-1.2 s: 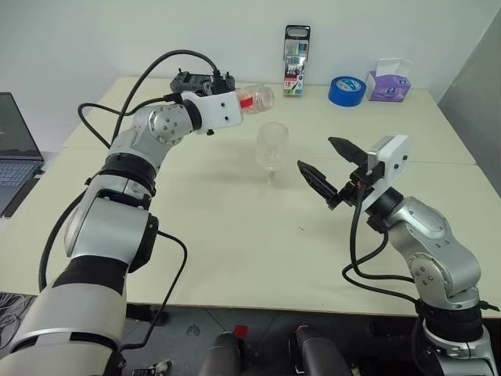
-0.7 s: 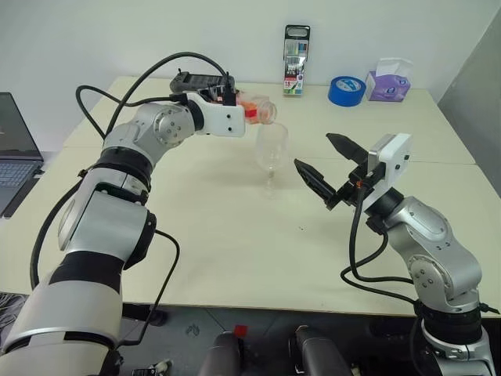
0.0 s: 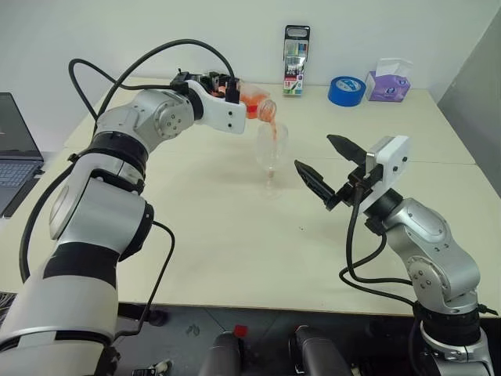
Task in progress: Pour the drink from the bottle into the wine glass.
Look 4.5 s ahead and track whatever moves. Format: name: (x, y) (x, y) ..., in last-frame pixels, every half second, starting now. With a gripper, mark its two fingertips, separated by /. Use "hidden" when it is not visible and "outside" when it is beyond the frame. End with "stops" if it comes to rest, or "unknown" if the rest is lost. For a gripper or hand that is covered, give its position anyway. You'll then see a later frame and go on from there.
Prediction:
clear plastic drink bottle with red label: (236, 96) (236, 96) (235, 96) (234, 95) (234, 90) (233, 78) (224, 60) (209, 109) (197, 149) (195, 151)
left gripper: (233, 79)/(221, 103) (232, 79)/(220, 103) (231, 79)/(219, 103) (230, 78)/(219, 101) (227, 76)/(222, 98) (220, 71)/(230, 90) (205, 65)/(232, 78) (193, 115)/(218, 120) (182, 159)/(210, 157) (176, 170)/(221, 172)
right gripper: (294, 161)/(326, 136) (294, 161)/(326, 136) (294, 161)/(326, 137) (294, 162)/(326, 138) (294, 164)/(327, 139) (294, 166)/(326, 140) (291, 171)/(322, 143) (288, 191)/(313, 160) (285, 207)/(307, 175) (287, 209)/(308, 177)

